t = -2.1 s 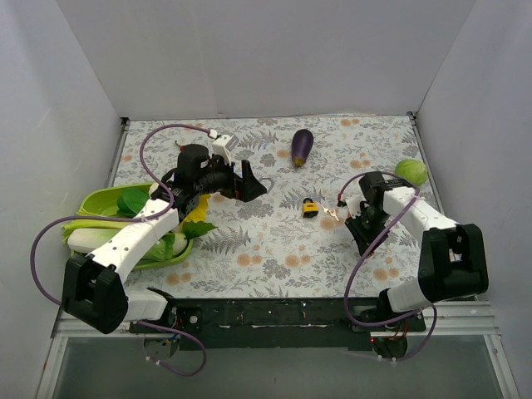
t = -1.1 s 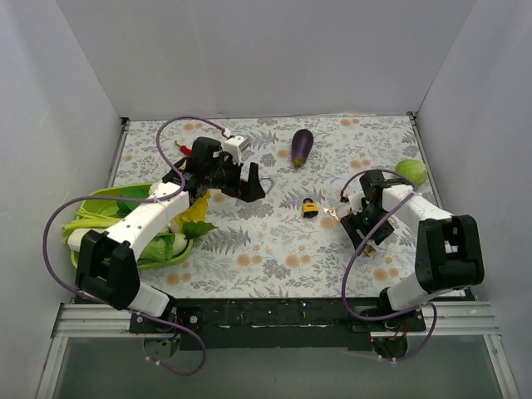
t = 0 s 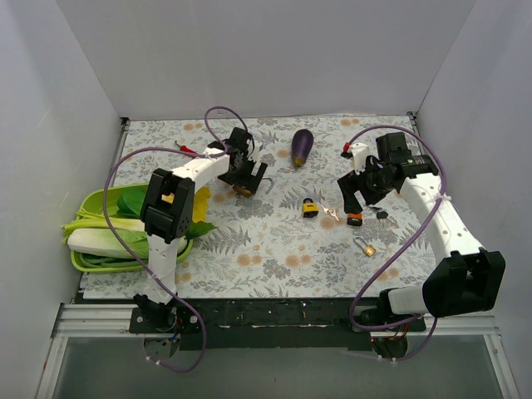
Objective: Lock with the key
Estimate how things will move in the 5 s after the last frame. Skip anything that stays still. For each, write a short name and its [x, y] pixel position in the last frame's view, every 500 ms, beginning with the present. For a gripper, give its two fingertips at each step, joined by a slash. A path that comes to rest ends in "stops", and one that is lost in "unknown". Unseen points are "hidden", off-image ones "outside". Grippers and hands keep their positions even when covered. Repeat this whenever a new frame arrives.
large brass padlock: [253, 186] [253, 186] [254, 186] [255, 185] [265, 176] [275, 161] [278, 158] [277, 157] [281, 160] [293, 168] [288, 200]
single silver key: hidden hidden [247, 198] [249, 198] [261, 189] [270, 176] [275, 174] hidden hidden hidden hidden
robot's left gripper: [233, 184]/[255, 193] [239, 189]/[258, 196] [239, 188]/[262, 193] [241, 189]/[259, 190] [251, 185]/[269, 180] [270, 165]/[284, 153] [275, 169]/[287, 153] [278, 167]/[289, 150] [271, 167]/[285, 143] [231, 151]/[247, 146] [265, 186]/[265, 209]
robot's right gripper: [345, 210]/[365, 197] [344, 206]/[364, 193] [341, 203]/[361, 191] [339, 201]/[359, 189] [318, 185]/[338, 177] [286, 174]/[307, 169] [277, 162]/[298, 161] [277, 161]/[288, 161] [282, 163]/[285, 163] [296, 173]/[298, 171] [292, 207]/[292, 204]

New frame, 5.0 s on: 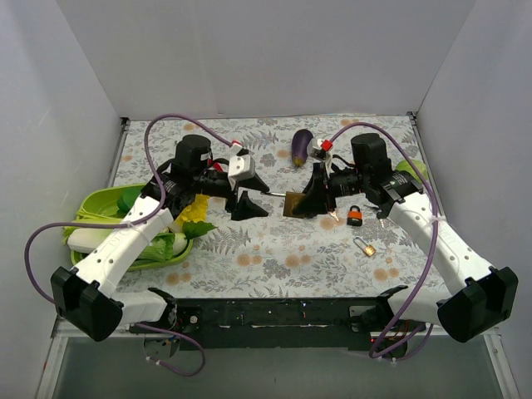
large brass padlock: [288, 202] [289, 204] [289, 206] [288, 209] [283, 218] [284, 216] [285, 220] [282, 210] [280, 198] [280, 196] [279, 193]
single silver key: hidden hidden hidden hidden hidden hidden [295, 231] [292, 223] [289, 215] stops
robot's left gripper: [268, 190]/[268, 212] [274, 202]/[274, 207] [276, 210]/[276, 213] [277, 215]/[277, 217] [278, 227]/[279, 230] [282, 228]/[282, 230] [277, 217]/[277, 220] [270, 213]/[271, 215] [271, 190]/[271, 192] [272, 187]/[272, 188] [270, 183]/[270, 184]
robot's right gripper: [292, 209]/[292, 205] [292, 209]/[292, 206] [293, 211]/[293, 207] [290, 212]/[290, 208] [282, 224]/[282, 220] [286, 222]/[286, 218] [303, 223]/[301, 203] [309, 232]/[311, 214] [296, 222]/[298, 213] [292, 214]/[292, 206] [288, 211]/[288, 211]

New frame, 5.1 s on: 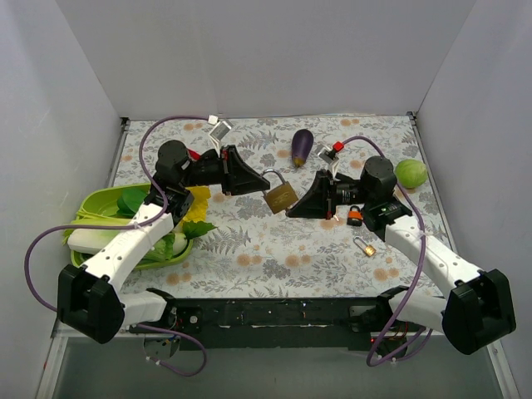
large brass padlock: [278, 193] [269, 172] [266, 179] [265, 184] [265, 184] [268, 189] [273, 199] [278, 208] [279, 209] [280, 209] [291, 217]
single silver key: [288, 211] [298, 219] [327, 238] [333, 245] stops
robot's left gripper: [270, 182]/[270, 183] [260, 163]/[261, 164] [259, 170]/[259, 171] [258, 175]/[259, 175] [258, 175]/[259, 175] [258, 181]/[258, 182] [270, 198]/[271, 198] [274, 199]/[275, 198] [274, 197]/[275, 196] [275, 197]/[275, 196] [263, 198]/[272, 186]
robot's right gripper: [288, 212]/[288, 212] [301, 223]/[301, 223] [329, 241]/[329, 241] [334, 245]/[334, 245] [334, 247]/[337, 247] [328, 230]/[344, 229] [285, 199]/[301, 184] [273, 213]/[290, 197] [273, 216]/[290, 200] [273, 216]/[288, 204] [285, 224]/[301, 214]

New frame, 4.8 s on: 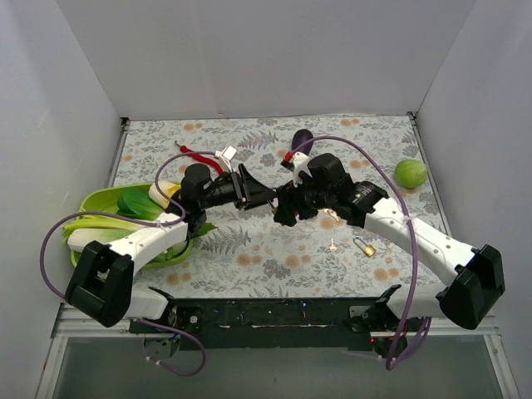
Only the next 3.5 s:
large brass padlock: [280, 209] [306, 229] [313, 236] stops
robot's left gripper: [273, 198]/[277, 193] [249, 187]/[261, 176] [243, 184]/[255, 173] [235, 185]/[246, 172] [231, 187]/[241, 174] [230, 189]/[242, 176] [227, 172]/[244, 164] [215, 172]/[238, 171]
robot's right gripper: [275, 217]/[290, 206] [300, 238]/[320, 233] [304, 243]/[325, 242] [303, 246]/[324, 246] [304, 245]/[324, 245] [301, 243]/[326, 242] [296, 224]/[322, 221] [329, 184]/[354, 172]

